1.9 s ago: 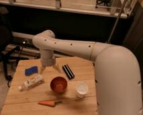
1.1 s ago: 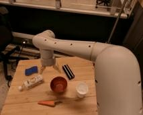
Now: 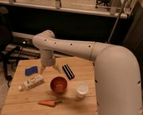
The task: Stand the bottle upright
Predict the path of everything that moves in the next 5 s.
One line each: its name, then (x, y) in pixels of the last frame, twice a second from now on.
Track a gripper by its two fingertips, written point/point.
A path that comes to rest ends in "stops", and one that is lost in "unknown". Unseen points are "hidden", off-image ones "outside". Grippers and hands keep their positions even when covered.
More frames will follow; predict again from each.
robot's right gripper: (58, 73)/(40, 75) (58, 74)/(41, 75) (54, 79)/(39, 78) (44, 75)/(29, 71) (44, 81)/(31, 76) (39, 85)/(28, 78) (37, 85)/(25, 78) (34, 85)/(23, 79) (34, 85)/(22, 80) (29, 86)/(20, 77) (22, 88)/(16, 76)

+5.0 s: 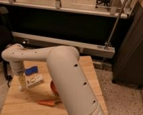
plastic bottle with white label: (32, 83) (32, 83) (32, 83) (32, 83) (32, 83) (32, 83) (32, 83) (32, 83) (32, 83) (31, 81) (31, 79)
robot's right gripper: (22, 88)/(16, 76) (17, 91)/(13, 79) (17, 93)/(13, 80) (18, 93)/(13, 81) (19, 94)/(14, 82) (18, 94)/(13, 84) (18, 94)/(14, 86) (19, 94)/(15, 86) (19, 93)/(16, 86) (18, 91)/(16, 87) (17, 89)/(14, 84)

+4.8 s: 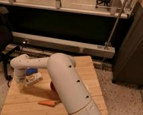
plastic bottle with white label: (31, 80) (32, 77) (32, 75) (32, 75) (32, 75) (33, 75) (33, 76) (33, 76) (34, 75) (36, 74) (35, 75)
robot's right gripper: (17, 91)/(15, 86) (17, 85)/(15, 79) (18, 80)/(16, 74) (21, 77)/(19, 71) (24, 77)/(22, 70) (26, 77)/(24, 70) (28, 77)/(25, 71) (26, 78)/(23, 72) (28, 77)/(24, 71) (28, 74)/(25, 68) (28, 74)/(25, 68)

